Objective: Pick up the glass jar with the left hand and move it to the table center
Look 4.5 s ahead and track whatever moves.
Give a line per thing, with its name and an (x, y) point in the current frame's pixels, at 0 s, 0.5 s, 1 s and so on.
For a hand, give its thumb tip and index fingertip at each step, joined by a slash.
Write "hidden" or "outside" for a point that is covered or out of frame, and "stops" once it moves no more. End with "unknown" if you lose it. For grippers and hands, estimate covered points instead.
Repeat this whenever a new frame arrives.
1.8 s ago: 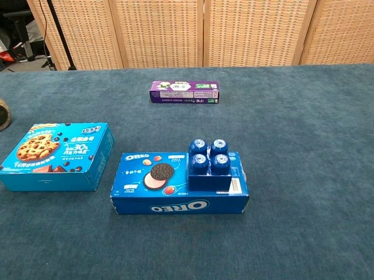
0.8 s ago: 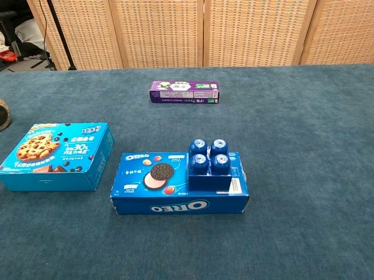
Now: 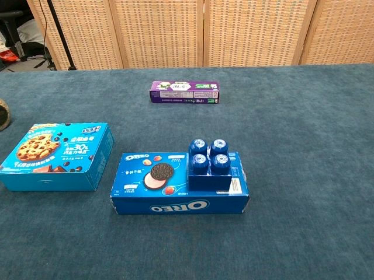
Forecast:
glass jar with black lid: (2, 114) (9, 109) (35, 105) (65, 104) (94, 104) (118, 105) (139, 108) (165, 113) (188, 118) (193, 119)
left robot hand: outside outside (24, 88)/(18, 77) (57, 87)/(52, 76) (86, 87)/(83, 75) (111, 87)/(106, 76) (135, 90)/(129, 82) (163, 92)/(157, 88) (189, 99)/(182, 96) (165, 79)/(152, 69)

